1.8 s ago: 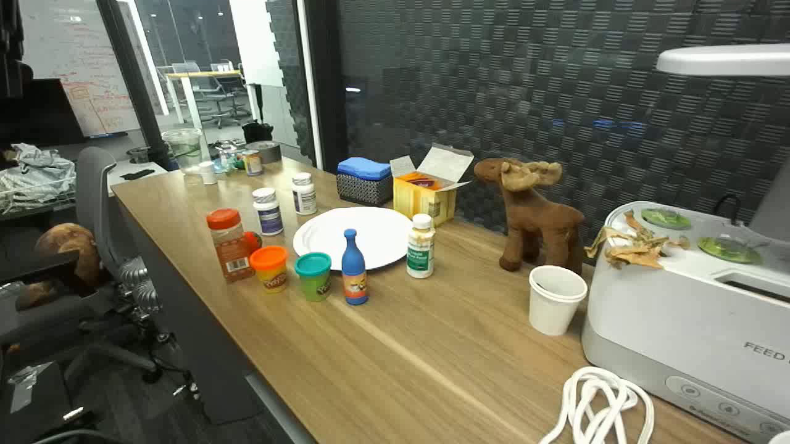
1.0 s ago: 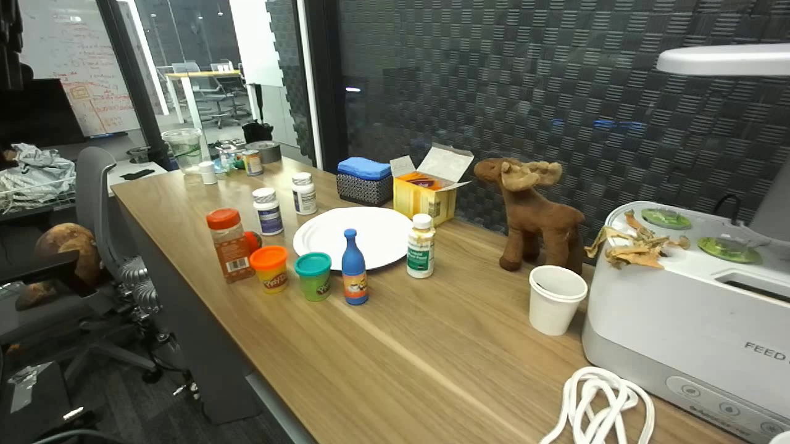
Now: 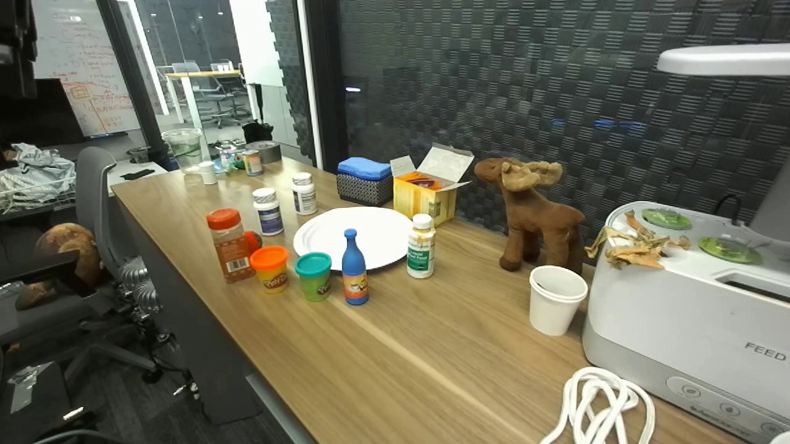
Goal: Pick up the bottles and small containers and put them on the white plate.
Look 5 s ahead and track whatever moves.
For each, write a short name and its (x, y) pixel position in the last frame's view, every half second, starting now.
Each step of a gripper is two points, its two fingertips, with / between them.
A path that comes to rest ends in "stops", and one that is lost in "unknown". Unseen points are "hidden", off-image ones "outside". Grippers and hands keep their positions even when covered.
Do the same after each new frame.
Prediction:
white pill bottle with green label: (421, 247) (421, 247) (421, 247) (421, 247) (421, 247) (421, 247) (421, 247) (421, 245) (418, 217) (395, 201) (375, 189)
gripper: (6, 92)/(22, 97) (226, 109)/(209, 112) (382, 160)/(341, 144) (416, 191)/(375, 175) (434, 212)/(392, 196) (438, 222)/(397, 205) (438, 234)/(405, 219) (430, 234)/(416, 228) (426, 198)/(412, 195) (394, 140)/(382, 140) (380, 174)/(370, 173)

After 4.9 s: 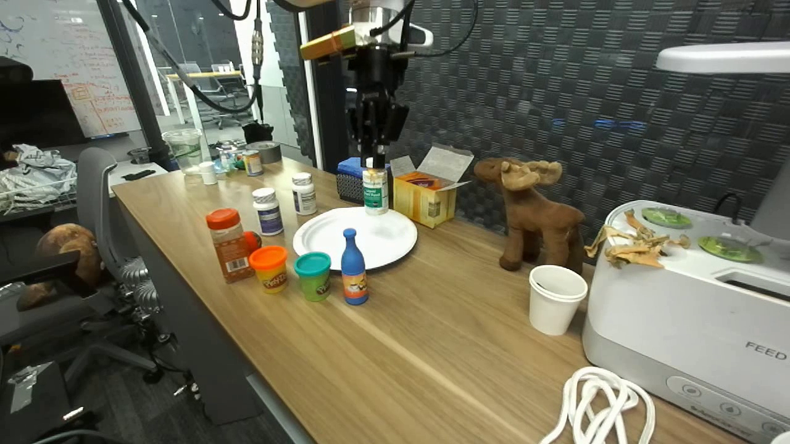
white pill bottle with green label: (375, 187) (376, 196) (377, 204) stops
gripper: (380, 169)/(369, 168) (384, 192)/(373, 190) (386, 191)/(376, 189) (384, 166)/(357, 161) (345, 128)/(315, 125) (306, 139)/(275, 135) (308, 162)/(277, 159) (316, 180)/(284, 176) (315, 183)/(281, 177) (309, 186)/(274, 180) (313, 188)/(278, 183)

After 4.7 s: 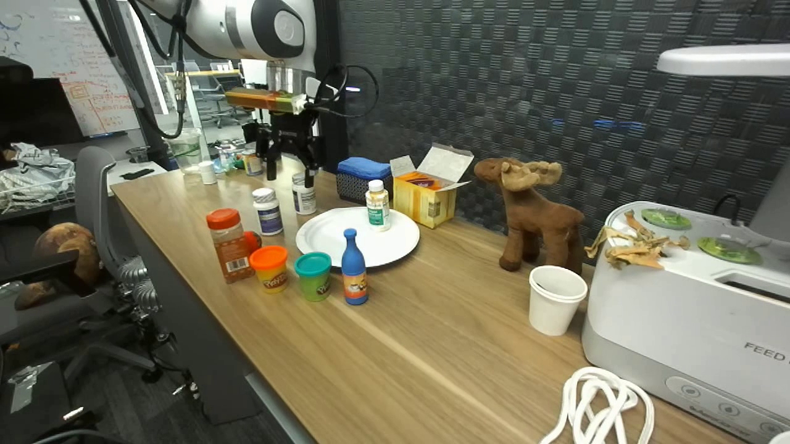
white pill bottle with grey label: (304, 194) (303, 194) (303, 194) (309, 190) (327, 178) (336, 191) (342, 203) (346, 208) stops
gripper: (309, 187)/(274, 181) (315, 186)/(281, 182) (310, 181)/(292, 179) (317, 176)/(300, 175) (334, 162)/(317, 162) (341, 176)/(325, 175) (349, 189)/(334, 186) (353, 195)/(339, 191) (356, 188)/(330, 181) (323, 164)/(296, 159) (276, 175)/(257, 169)

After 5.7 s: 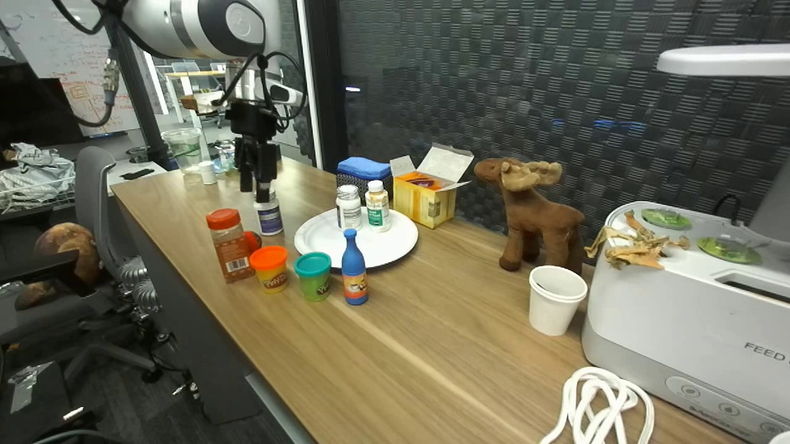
white pill bottle with purple label: (268, 212) (271, 203) (274, 194) (287, 184) (316, 182) (340, 208) (363, 230) (376, 224) (384, 218) stops
gripper: (263, 202)/(248, 193) (266, 202)/(256, 195) (263, 199)/(256, 194) (283, 162)/(277, 158) (312, 167)/(306, 162) (333, 197)/(328, 190) (359, 219)/(353, 211) (371, 211)/(366, 203) (381, 210)/(375, 201) stops

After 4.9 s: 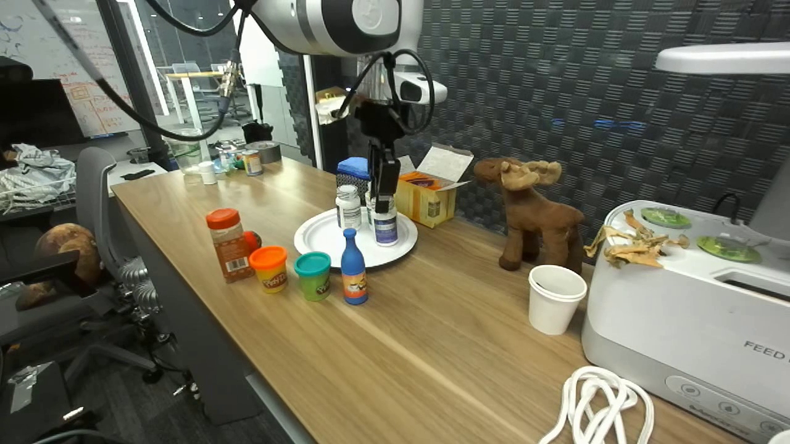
gripper: (382, 214)/(377, 203) (389, 195)/(378, 177) (370, 162)/(359, 149) (309, 174)/(304, 161) (288, 205)/(289, 188) (286, 210)/(291, 193) (287, 249)/(308, 225) (282, 273)/(314, 246) (322, 290)/(347, 257) (322, 296)/(344, 262) (305, 293)/(330, 260)

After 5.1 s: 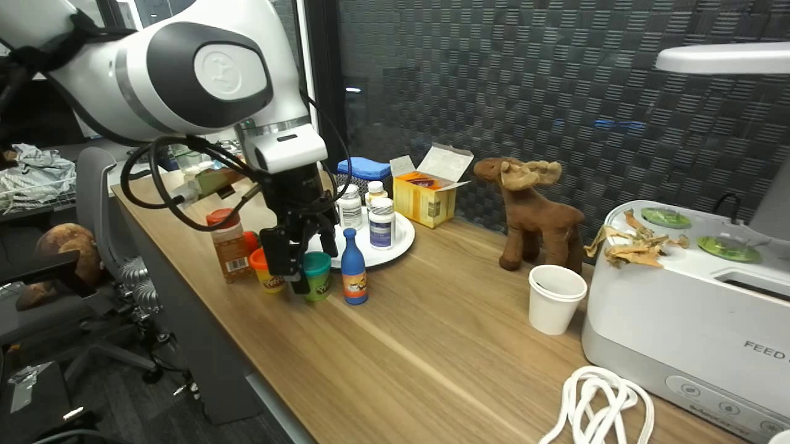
green Play-Doh tub with teal lid: (315, 276) (314, 276) (314, 275) (306, 258) (317, 226) (353, 235) (366, 240) stops
gripper: (304, 292)/(330, 258) (301, 284)/(331, 251) (304, 280)/(322, 261) (291, 262)/(311, 243) (307, 230)/(324, 212) (352, 237)/(361, 220) (366, 248)/(371, 231) (363, 245)/(370, 218) (347, 224)/(352, 196) (283, 238)/(298, 214) (254, 253)/(277, 230)

